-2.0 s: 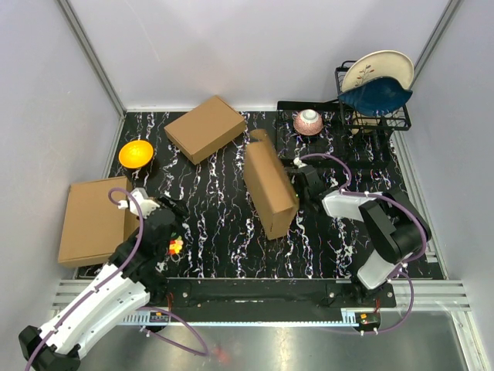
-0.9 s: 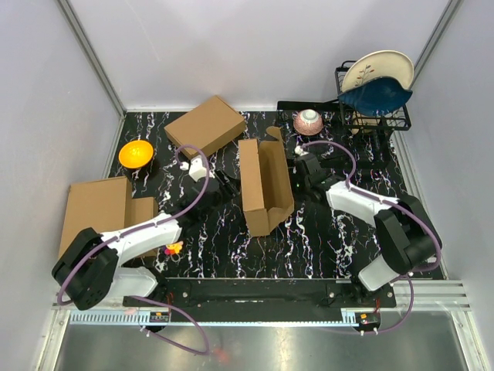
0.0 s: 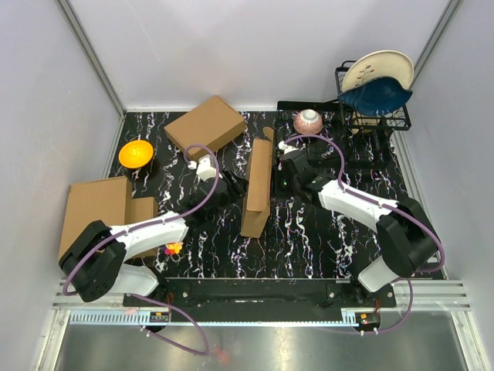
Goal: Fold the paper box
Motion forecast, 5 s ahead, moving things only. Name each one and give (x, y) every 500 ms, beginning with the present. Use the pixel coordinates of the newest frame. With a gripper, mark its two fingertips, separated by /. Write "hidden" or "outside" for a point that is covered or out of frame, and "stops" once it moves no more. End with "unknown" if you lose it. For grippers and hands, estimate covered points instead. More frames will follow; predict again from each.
brown cardboard box with lid: (258, 185) (259, 186) (260, 187) (258, 190) (254, 196) (249, 205) (245, 211) stops
left gripper: (245, 195)/(248, 182) (244, 201)/(248, 188) (242, 207)/(249, 194) (244, 214)/(251, 200) (246, 221)/(253, 207) (247, 230)/(255, 215) (246, 236)/(255, 221) (242, 238)/(252, 221) (228, 236)/(238, 216) (205, 230)/(215, 205) (174, 228)/(176, 201)
right gripper: (272, 191)/(272, 176) (271, 181)/(270, 168) (269, 172)/(267, 159) (261, 170)/(259, 160) (258, 175)/(254, 167) (258, 186)/(252, 178) (260, 190)/(252, 182) (267, 179)/(259, 171) (287, 173)/(279, 161) (316, 176)/(306, 159) (322, 213)/(306, 197)

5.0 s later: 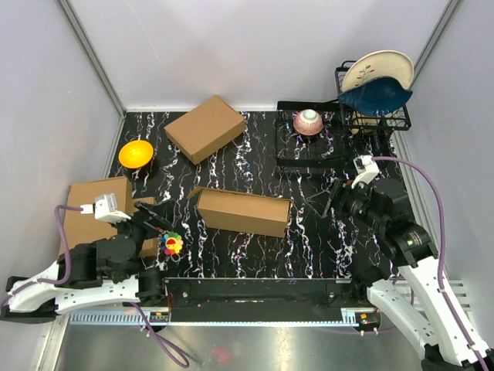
left gripper: (171, 228)/(173, 200) (181, 229)/(184, 203) (188, 230)/(191, 203) (190, 227)/(193, 201) (191, 229)/(194, 204) (189, 238)/(196, 210) (195, 238)/(207, 211) (204, 240)/(220, 213) (227, 246)/(246, 224) (239, 246)/(259, 225) (246, 245)/(266, 227)
right gripper: (323, 216)/(306, 200) (308, 221)/(293, 208) (299, 222)/(285, 210) (299, 217)/(287, 204) (300, 215)/(287, 202) (301, 214)/(289, 200) (303, 210)/(291, 196) (305, 206)/(292, 192) (306, 206)/(291, 190) (301, 188)/(288, 172) (288, 177)/(280, 163)

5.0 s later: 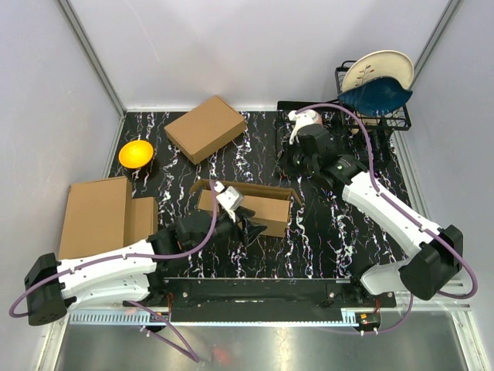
brown cardboard box with lid: (245, 208) (246, 203) (247, 201) (248, 200) (248, 199) (248, 198) (248, 198) (249, 196) (251, 195) (250, 192) (250, 188)
left gripper: (247, 245)/(267, 227) (252, 241)/(270, 223) (257, 237)/(274, 219) (258, 234)/(275, 216) (259, 231)/(275, 212) (260, 231)/(275, 211) (261, 229)/(276, 211) (263, 228)/(277, 210) (265, 227)/(278, 210) (266, 225)/(279, 209) (267, 223)/(279, 209)
right gripper: (287, 176)/(279, 162) (288, 185)/(281, 172) (290, 191)/(283, 180) (294, 187)/(288, 176) (303, 184)/(298, 170) (306, 196)/(299, 183) (304, 203)/(298, 189) (305, 203)/(299, 189) (306, 203)/(300, 189) (304, 200)/(298, 188) (302, 196)/(295, 186)

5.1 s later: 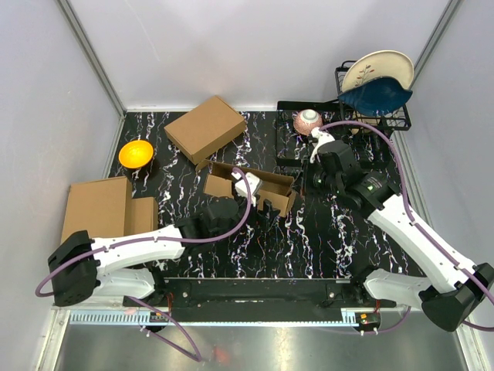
brown cardboard box with lid: (249, 187) (248, 185) (246, 183) (242, 175) (243, 169) (245, 164) (249, 158) (253, 149) stops
left gripper: (267, 223)/(279, 209) (267, 222)/(277, 208) (266, 220)/(276, 207) (265, 214)/(274, 200) (262, 205)/(271, 191) (257, 196)/(267, 180) (231, 178)/(237, 160) (204, 162)/(205, 144) (199, 149)/(201, 129) (196, 136)/(200, 115) (192, 127)/(200, 106)
right gripper: (302, 195)/(294, 185) (298, 195)/(291, 187) (295, 196)/(287, 188) (290, 193)/(283, 186) (289, 188)/(284, 181) (289, 183)/(286, 175) (287, 180)/(284, 174) (285, 179)/(281, 173) (292, 171)/(289, 159) (300, 158)/(298, 139) (299, 151)/(298, 135)

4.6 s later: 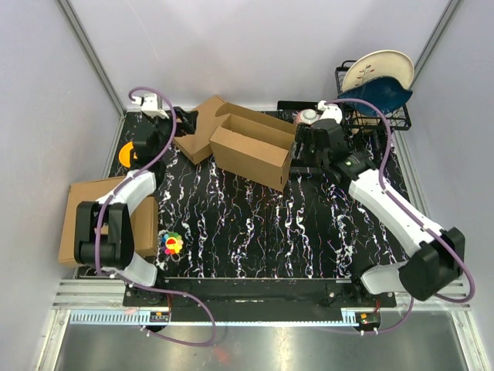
brown cardboard box with lid: (253, 146) (253, 146) (253, 146) (253, 146) (253, 146) (253, 146) (253, 146) (252, 149) (249, 152) (244, 154) (237, 158)
left gripper: (194, 133)/(198, 112) (192, 126)/(200, 105) (191, 122)/(203, 101) (198, 123)/(211, 104) (205, 127)/(219, 110) (210, 126)/(224, 112) (211, 126)/(225, 112) (211, 131)/(224, 117) (211, 134)/(222, 120) (210, 135)/(219, 121) (208, 140)/(214, 124)
right gripper: (298, 156)/(297, 138) (299, 150)/(298, 134) (299, 147)/(298, 132) (299, 147)/(298, 133) (299, 147)/(298, 133) (299, 147)/(297, 134) (299, 148)/(297, 135) (298, 148)/(296, 138) (296, 149)/(294, 140) (293, 150)/(290, 143) (288, 155)/(286, 148)

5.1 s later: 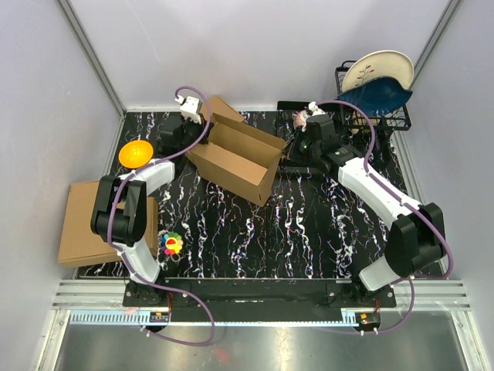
brown cardboard box with lid: (235, 159) (235, 168) (233, 179) (232, 185) (232, 187) (232, 187) (232, 185) (232, 184) (233, 183) (238, 185) (247, 192)
left gripper: (207, 141)/(213, 125) (207, 150)/(212, 137) (205, 161)/(211, 155) (207, 164)/(212, 160) (207, 165)/(212, 162) (207, 164)/(212, 161) (207, 162)/(213, 158) (207, 168)/(214, 161) (207, 191)/(217, 175) (217, 215)/(230, 194) (239, 237)/(255, 218)
right gripper: (287, 156)/(285, 150) (286, 159)/(284, 153) (285, 163)/(283, 157) (286, 167)/(283, 162) (286, 169)/(283, 164) (286, 172)/(283, 167) (286, 174)/(283, 170) (286, 175)/(282, 170) (285, 173)/(281, 168) (288, 169)/(284, 163) (296, 162)/(292, 155)

